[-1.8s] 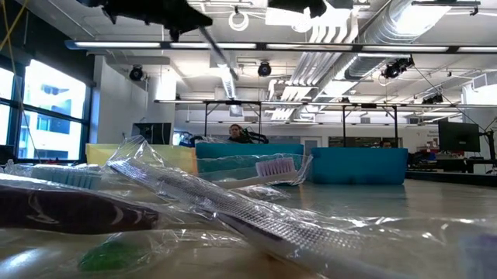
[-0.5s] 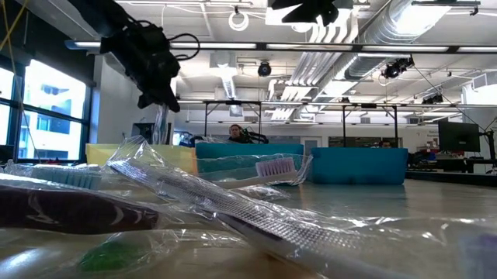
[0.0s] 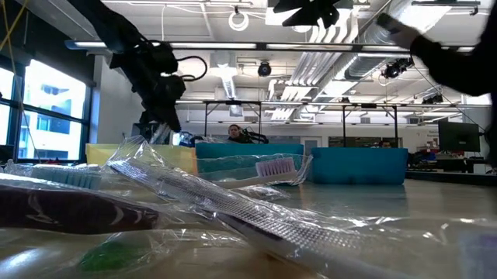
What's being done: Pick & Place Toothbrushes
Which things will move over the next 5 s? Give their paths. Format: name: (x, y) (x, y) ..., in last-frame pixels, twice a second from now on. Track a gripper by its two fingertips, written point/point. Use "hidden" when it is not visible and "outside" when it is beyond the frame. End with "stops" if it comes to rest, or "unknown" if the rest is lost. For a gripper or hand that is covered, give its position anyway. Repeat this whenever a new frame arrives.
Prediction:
robot's left gripper: (179, 130)/(180, 129) (176, 134)/(182, 129) (188, 125)/(194, 121) (188, 125)/(194, 121) (187, 125)/(193, 121) (201, 101)/(202, 99) (188, 76)/(188, 74) (164, 65)/(164, 62) (162, 41)/(155, 36) (164, 9)/outside (167, 20)/(157, 7)

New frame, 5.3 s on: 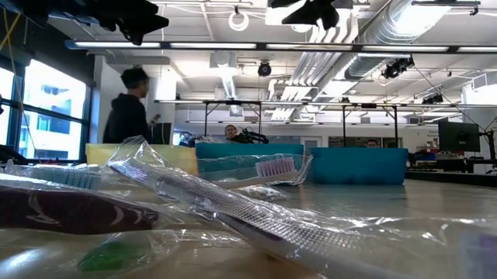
robot's left gripper: (168, 21)/(158, 9) (168, 22)/(158, 10) (169, 20)/(159, 9) (164, 36)/(160, 12) (140, 90)/(149, 69) (160, 72)/(169, 48) (126, 92)/(142, 70) (115, 105)/(126, 89) (129, 114)/(127, 102) (119, 123)/(106, 118) (110, 141)/(89, 139)
robot's right gripper: (274, 6)/(284, 21) outside/(282, 17) outside/(280, 14) outside/(280, 13) (285, 32)/(292, 40) (293, 48)/(302, 54) (297, 53)/(306, 58) (297, 52)/(306, 57) (298, 53)/(306, 57) (305, 60)/(316, 64) (306, 60)/(317, 65)

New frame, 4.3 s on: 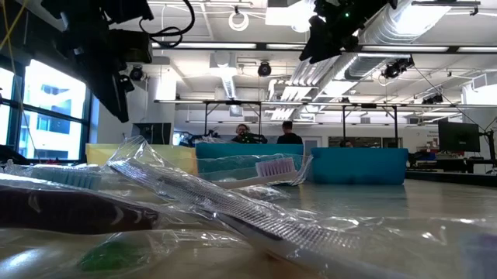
wrapped toothbrush with yellow bristles: hidden hidden hidden hidden hidden hidden hidden hidden (121, 126) (144, 122) (182, 116)
robot's left gripper: (126, 120)/(118, 113) (109, 133)/(89, 131) (110, 148)/(87, 146) (107, 148)/(84, 145) (95, 150)/(72, 144) (87, 163)/(63, 161) (94, 180)/(72, 179) (94, 181)/(87, 181) (108, 162)/(107, 162) (175, 91)/(174, 91) (209, 91)/(209, 91)
robot's right gripper: (302, 58)/(312, 61) (306, 61)/(317, 65) (306, 60)/(317, 65) (304, 59)/(314, 64) (303, 58)/(313, 64) (302, 58)/(312, 64) (300, 55)/(310, 63) (300, 55)/(310, 63) (300, 56)/(310, 63) (301, 56)/(310, 63) (315, 29)/(324, 39)

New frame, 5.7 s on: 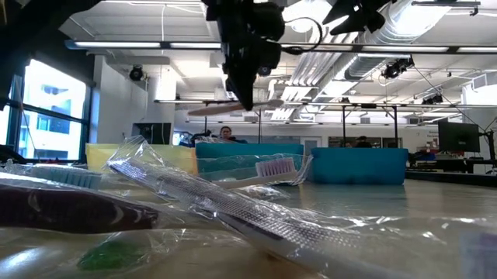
wrapped toothbrush with yellow bristles: (236, 108) (250, 121) (264, 134) (269, 141) (272, 148) (276, 153) stops
robot's left gripper: (248, 108)/(248, 107) (267, 128)/(267, 127) (278, 130)/(278, 130) (279, 137)/(279, 137) (276, 139)/(281, 136) (280, 137)/(288, 133) (289, 133)/(295, 130) (286, 115)/(291, 117) (284, 99)/(282, 103) (294, 95)/(292, 98) (277, 102)/(274, 104)
robot's right gripper: (324, 22)/(332, 32) (328, 27)/(337, 34) (328, 29)/(338, 35) (330, 32)/(339, 38) stops

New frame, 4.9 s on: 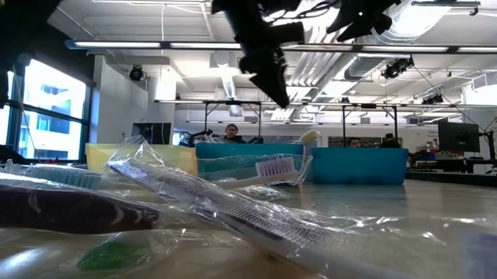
robot's left gripper: (287, 103)/(284, 106) (221, 98)/(218, 98) (168, 109)/(176, 94) (189, 104)/(201, 92) (134, 112)/(144, 101) (93, 128)/(101, 120) (85, 161)/(95, 158) (65, 163)/(71, 162) (51, 176)/(53, 176) (70, 188)/(74, 187) (72, 189)/(76, 188)
robot's right gripper: (329, 31)/(339, 39) (330, 32)/(339, 39) (329, 32)/(339, 40) (329, 32)/(339, 40) (329, 33)/(338, 40) (318, 44)/(328, 52) (316, 42)/(326, 50) stops

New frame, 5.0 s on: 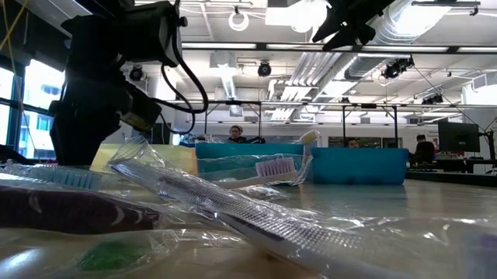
green wrapped toothbrush: hidden hidden hidden hidden (180, 92) (209, 78) (231, 78) (247, 113) (244, 137) hidden hidden
robot's left gripper: (72, 189)/(76, 188) (72, 189)/(74, 189) (71, 184)/(71, 184) (94, 148)/(94, 147) (175, 92)/(175, 91) (202, 80)/(202, 79) (221, 86)/(221, 86) (238, 120)/(238, 120) (234, 144)/(234, 144) (230, 161)/(231, 161) (229, 160)/(232, 161)

